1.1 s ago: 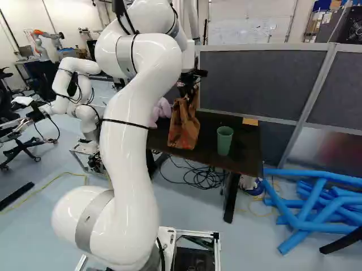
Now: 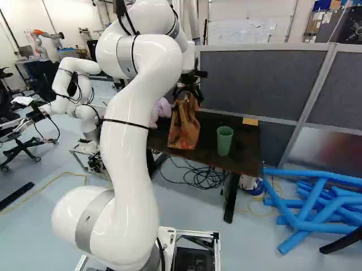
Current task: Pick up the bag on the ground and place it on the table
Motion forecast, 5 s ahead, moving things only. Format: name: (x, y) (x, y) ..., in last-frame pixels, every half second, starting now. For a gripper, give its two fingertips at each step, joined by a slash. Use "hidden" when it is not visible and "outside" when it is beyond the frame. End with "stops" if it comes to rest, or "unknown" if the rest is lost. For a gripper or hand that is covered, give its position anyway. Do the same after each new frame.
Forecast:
brown paper bag: (184, 123) (184, 123) (184, 123) (184, 123) (184, 123) (184, 123) (185, 121) (186, 118) (188, 114) (189, 110) (190, 109)
black gripper with orange fingertips: (176, 105)/(199, 107) (175, 103)/(199, 105) (173, 99)/(197, 101) (170, 95)/(195, 97) (167, 92)/(193, 94) stops

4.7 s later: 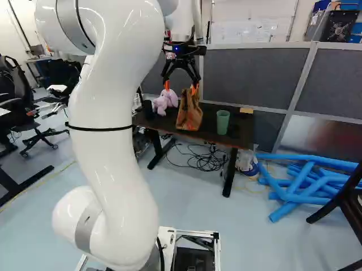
black gripper with orange fingertips: (167, 92)/(193, 94) (167, 92)/(193, 94) (167, 93)/(193, 95) (167, 94)/(193, 97) (168, 98)/(193, 101) (168, 101)/(192, 105) (168, 105)/(192, 110) (168, 109)/(190, 114) (166, 113)/(189, 118) (165, 117)/(187, 123) (163, 120)/(185, 126)

